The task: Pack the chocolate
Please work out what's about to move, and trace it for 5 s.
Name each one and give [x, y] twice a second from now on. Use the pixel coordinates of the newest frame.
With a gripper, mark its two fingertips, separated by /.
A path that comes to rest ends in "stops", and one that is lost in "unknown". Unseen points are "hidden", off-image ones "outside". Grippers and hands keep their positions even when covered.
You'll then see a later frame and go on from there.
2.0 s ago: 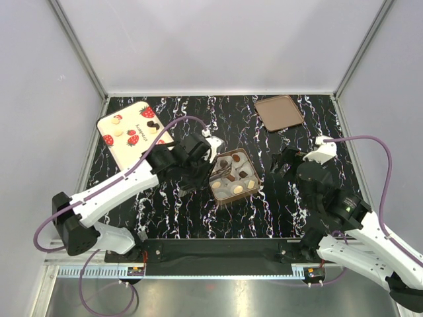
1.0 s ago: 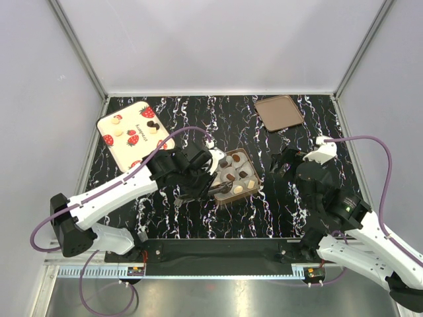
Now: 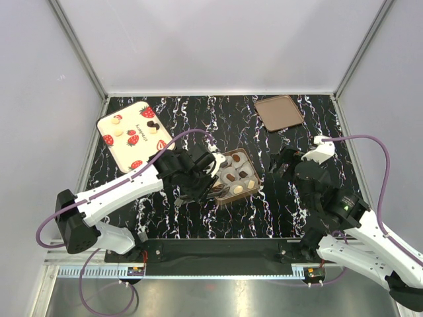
metal tongs: [202, 195] [200, 194] [191, 165] [173, 173] [174, 188] [176, 196] stops
robot's left gripper: [199, 195]/[204, 200] [197, 193]/[205, 199] [188, 163]/[197, 166] [172, 175]/[184, 175] [167, 194]/[182, 192] [166, 198]/[183, 195] [166, 199]/[185, 196] [166, 189]/[189, 184] [163, 143]/[188, 143] [167, 150]/[191, 155] [168, 149]/[192, 156]
robot's right gripper: [272, 155]/[296, 161] [272, 155]/[296, 161] [274, 155]/[297, 162] [275, 156]/[299, 163] [274, 157]/[297, 164] [273, 158]/[296, 165] [273, 158]/[296, 165] [272, 157]/[296, 164] [261, 132]/[285, 134] [268, 121]/[274, 121] [264, 125]/[271, 125]

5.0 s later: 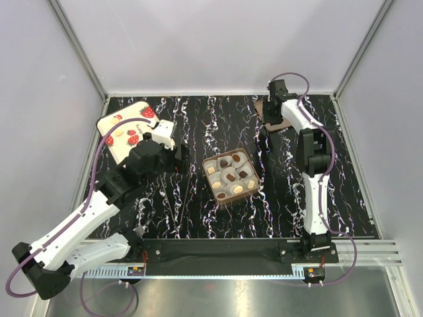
square bronze tin lid: [279, 113] [280, 116] [278, 108] [260, 75] [245, 60] [246, 50] [242, 53] [234, 62] [231, 81] [231, 101] [234, 118]
robot's left gripper: [168, 149]/[192, 156] [168, 149]/[191, 156] [167, 151]/[191, 157] [170, 131]/[187, 131] [197, 104]/[199, 103] [231, 78]/[225, 80] [243, 68]/[234, 68] [230, 70]/[224, 66] [218, 84]/[215, 80] [221, 103]/[219, 100] [203, 118]/[202, 112]
robot's right gripper: [264, 125]/[271, 125] [265, 129]/[268, 129] [262, 119]/[262, 119] [250, 85]/[250, 85] [249, 73]/[249, 73] [254, 70]/[254, 70] [254, 70]/[254, 70] [253, 73]/[253, 73] [252, 86]/[253, 88] [250, 105]/[251, 106] [252, 116]/[252, 118]

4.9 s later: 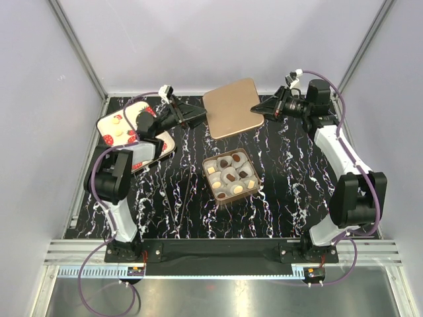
square bronze tin lid: [233, 108] [235, 145] [232, 158] [228, 164] [227, 165] [229, 168] [231, 171] [233, 172] [237, 172] [241, 172] [243, 171]
square tin of chocolates: [231, 176] [231, 176] [231, 176] [231, 176] [231, 176] [231, 176] [231, 176] [233, 176] [238, 176] [242, 176] [244, 176]
robot's left gripper: [208, 115]/[206, 110] [188, 129]/[194, 122] [188, 140]/[197, 133] [196, 148]/[205, 142] [192, 152]/[203, 147] [192, 154]/[203, 149] [194, 158]/[205, 153] [196, 163]/[207, 158] [198, 162]/[209, 158] [202, 160]/[213, 156] [211, 165]/[220, 162]
robot's right gripper: [252, 110]/[252, 111] [250, 140]/[250, 141] [241, 149]/[241, 150] [238, 158]/[238, 159] [242, 157]/[242, 158] [246, 159]/[247, 162] [249, 166]/[250, 170] [251, 166]/[254, 170] [258, 166]/[262, 170] [262, 167]/[267, 171] [265, 163]/[271, 167]

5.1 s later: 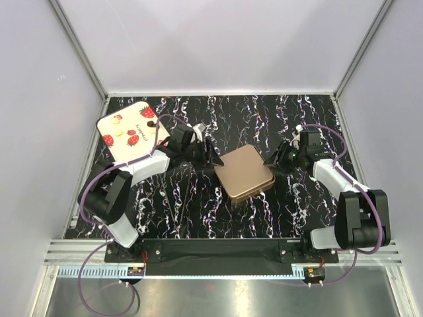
robot's left gripper: [214, 167]/[223, 164] [218, 169]/[226, 166] [213, 164]/[223, 162] [219, 142]/[229, 142] [228, 151]/[237, 152] [230, 154]/[238, 155] [230, 156]/[239, 157] [230, 160]/[240, 161] [232, 162]/[241, 163] [236, 157]/[245, 158] [230, 159]/[240, 160]
robot's right gripper: [265, 163]/[271, 167] [265, 166]/[272, 170] [263, 167]/[270, 171] [268, 171]/[277, 176] [276, 165]/[279, 167] [260, 175]/[263, 177] [263, 179]/[266, 181] [264, 180]/[268, 182] [261, 170]/[264, 172] [267, 181]/[271, 183] [255, 169]/[255, 170]

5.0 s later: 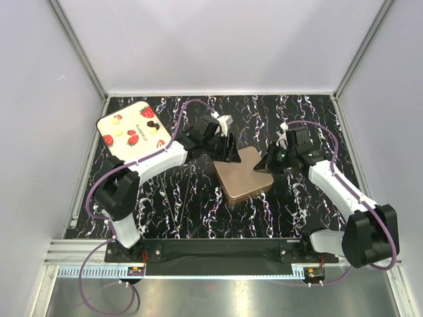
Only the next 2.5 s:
robot's left gripper: [230, 159]/[240, 160] [222, 167]/[232, 167] [217, 167]/[228, 167] [190, 131]/[211, 136] [180, 154]/[201, 159] [178, 152]/[199, 156]
robot's right gripper: [254, 169]/[255, 170] [237, 186]/[237, 186] [238, 182]/[238, 182] [257, 148]/[278, 152] [282, 149]/[306, 157] [282, 151]/[306, 157]

